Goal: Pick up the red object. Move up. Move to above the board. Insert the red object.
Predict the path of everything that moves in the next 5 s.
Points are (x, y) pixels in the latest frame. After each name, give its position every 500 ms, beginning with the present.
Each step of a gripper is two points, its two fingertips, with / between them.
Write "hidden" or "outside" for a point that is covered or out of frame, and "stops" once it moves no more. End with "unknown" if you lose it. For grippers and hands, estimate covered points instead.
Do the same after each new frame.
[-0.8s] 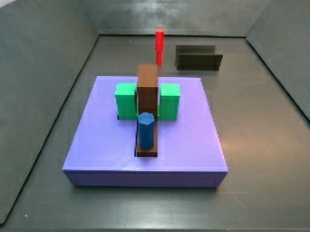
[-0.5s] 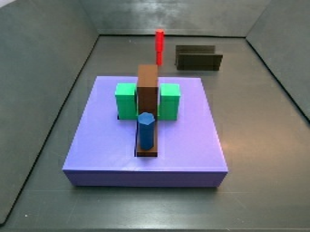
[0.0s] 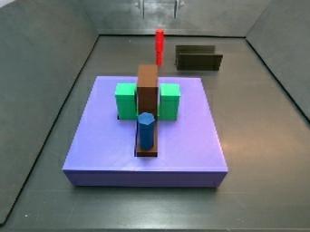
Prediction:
red peg: (159, 47) (159, 47) (159, 47) (159, 47) (158, 47) (158, 46) (159, 45) (159, 27) (160, 4) hidden hidden
gripper: (175, 14)/(143, 15) (176, 27)/(145, 28) (174, 35)/(144, 35) (173, 42)/(143, 43) (164, 45)/(151, 45) (163, 43)/(150, 44) (166, 42)/(153, 42) (167, 37)/(154, 38) outside outside outside

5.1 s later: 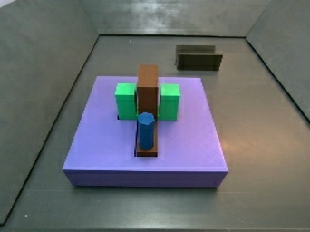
red peg: hidden hidden hidden (162, 18) (159, 39) (151, 50) (148, 58) (145, 65) (147, 71) (148, 75) (146, 79)
gripper: outside outside outside (178, 11)/(155, 13) (168, 39)/(147, 41) (160, 50)/(140, 51) (157, 56)/(137, 57) (154, 63)/(135, 63) (156, 71)/(137, 71) (158, 72)/(140, 72) (155, 77)/(136, 77)

